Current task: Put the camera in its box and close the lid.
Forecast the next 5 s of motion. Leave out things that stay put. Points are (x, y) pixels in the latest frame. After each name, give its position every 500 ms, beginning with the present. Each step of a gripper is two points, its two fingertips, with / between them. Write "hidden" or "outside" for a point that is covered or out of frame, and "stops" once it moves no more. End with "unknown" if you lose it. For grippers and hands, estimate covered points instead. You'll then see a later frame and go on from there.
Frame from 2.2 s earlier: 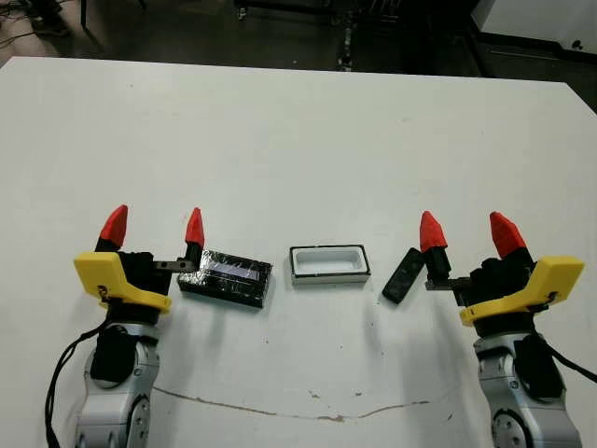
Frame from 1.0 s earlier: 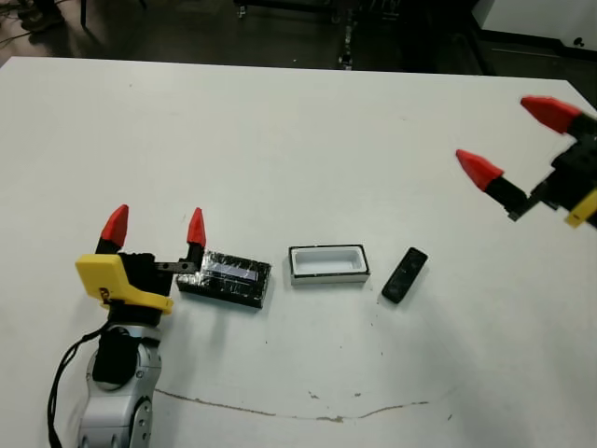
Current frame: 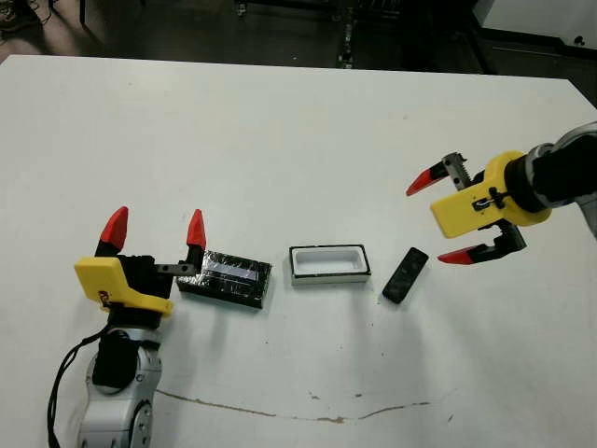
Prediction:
small black camera: (405, 275) (405, 275) (405, 275) (405, 276) (408, 278) (411, 281) (406, 249) (409, 142) (385, 155) (349, 186) (340, 199)
left gripper: (126, 207)/(199, 210) (129, 211)/(202, 214) (131, 211)/(204, 214) (133, 214)/(206, 216) stops
right gripper: (438, 258)/(407, 194) (423, 283)/(384, 224) (415, 290)/(382, 245) (408, 294)/(387, 265) (415, 303)/(388, 270) (410, 305)/(388, 280) (397, 269)/(384, 247) (387, 148)/(392, 120) (361, 155)/(370, 129) (326, 185)/(335, 160) (317, 201)/(323, 175)

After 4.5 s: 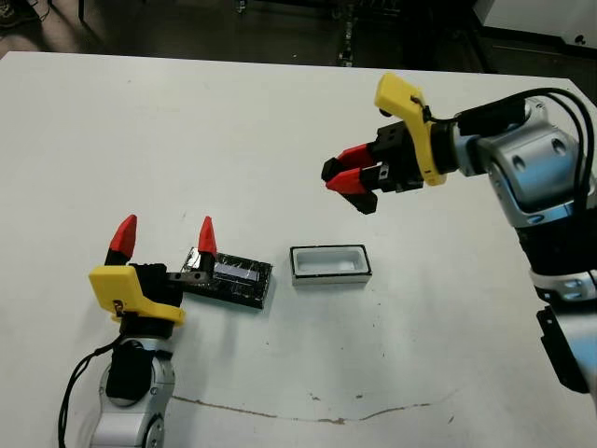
small black camera: (349, 186) (340, 199) (336, 214) (337, 230) (339, 245) (335, 248) (333, 251) (333, 256) stops
right gripper: (326, 185)/(335, 160) (317, 201)/(323, 175) (313, 218)/(318, 191) (314, 234)/(318, 207) (317, 248)/(319, 223) (313, 253)/(315, 226) (311, 258)/(312, 231) (313, 266)/(311, 240) (313, 271)/(308, 246) stops

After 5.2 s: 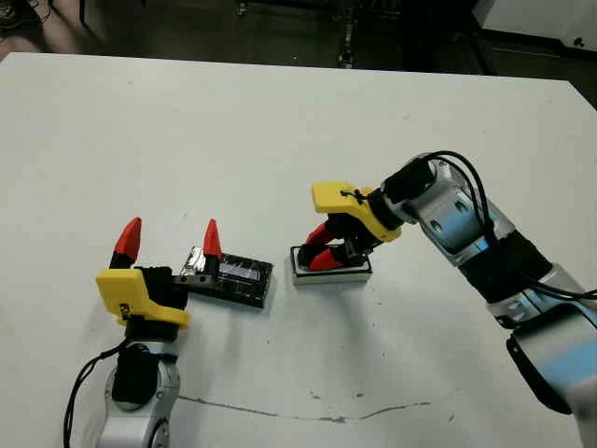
left gripper: (139, 217)/(213, 219) (138, 219)/(212, 220) (138, 219)/(212, 220) (138, 219)/(212, 220) (139, 218)/(212, 219) (136, 217)/(210, 217) (130, 203)/(205, 212) (135, 161)/(199, 203) (190, 201)/(201, 255) (233, 238)/(203, 299) (233, 254)/(203, 311)
right gripper: (310, 268)/(306, 243) (320, 271)/(311, 232) (325, 264)/(313, 216) (329, 257)/(316, 199) (328, 196)/(333, 136) (385, 191)/(418, 161) (454, 230)/(472, 225) (458, 246)/(463, 243) (456, 249)/(462, 247) (455, 252)/(460, 249) (451, 253)/(457, 250)

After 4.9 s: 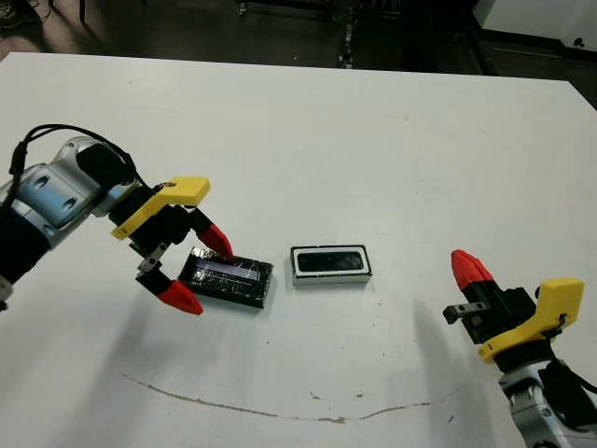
glossy black box lid: (225, 277) (225, 277) (225, 277) (225, 277) (225, 277) (225, 277) (228, 268) (232, 257) (248, 238) (266, 238) (275, 248)
left gripper: (231, 257)/(201, 313) (241, 245)/(211, 302) (237, 248)/(206, 305) (245, 253)/(218, 308) (242, 258)/(217, 313) (240, 259)/(222, 306) (239, 249)/(230, 293) (239, 237)/(238, 280) (248, 218)/(258, 258) (260, 218)/(277, 255) (269, 228)/(288, 264)
right gripper: (452, 253)/(458, 250) (448, 255)/(453, 252) (447, 256)/(452, 253) (447, 256)/(452, 253) (445, 256)/(450, 253) (445, 256)/(450, 253) (443, 255)/(449, 252) (440, 254)/(446, 251) (438, 255)/(444, 252) (436, 257)/(441, 254) (434, 259)/(439, 256)

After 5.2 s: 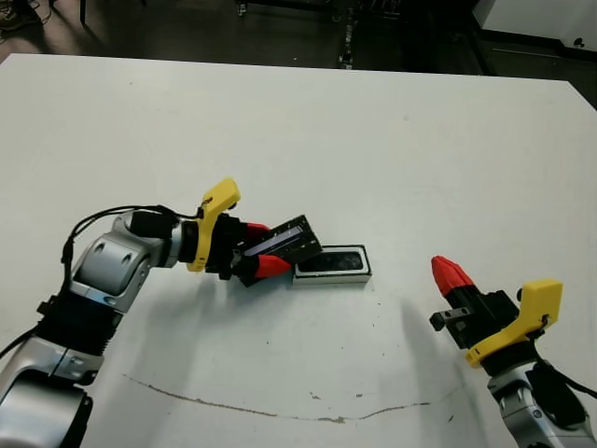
glossy black box lid: (278, 251) (287, 258) (291, 260) (294, 261) (299, 261) (309, 261) (328, 261) (340, 262) (339, 264) (336, 265) (333, 265)
left gripper: (271, 231)/(291, 267) (284, 238)/(300, 275) (288, 239)/(302, 278) (293, 241)/(304, 281) (300, 242)/(309, 283) (310, 242)/(320, 283) (329, 242)/(338, 283) (342, 242)/(351, 284) (352, 245)/(359, 286) (361, 248)/(367, 289) (357, 247)/(362, 291)

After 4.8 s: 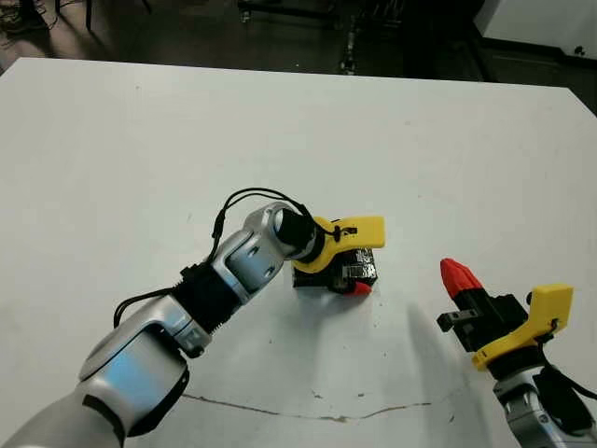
left gripper: (367, 250)/(371, 290) (343, 241)/(349, 292) (319, 232)/(327, 293) (271, 225)/(285, 285) (215, 168)/(248, 216) (269, 196)/(290, 227) (322, 223)/(331, 238) (348, 257)/(352, 260) (345, 246)/(349, 250) (343, 241)/(347, 245) (310, 244)/(314, 248)
right gripper: (442, 261)/(448, 259) (439, 262)/(444, 259) (436, 263)/(441, 260) (434, 262)/(439, 259) stops

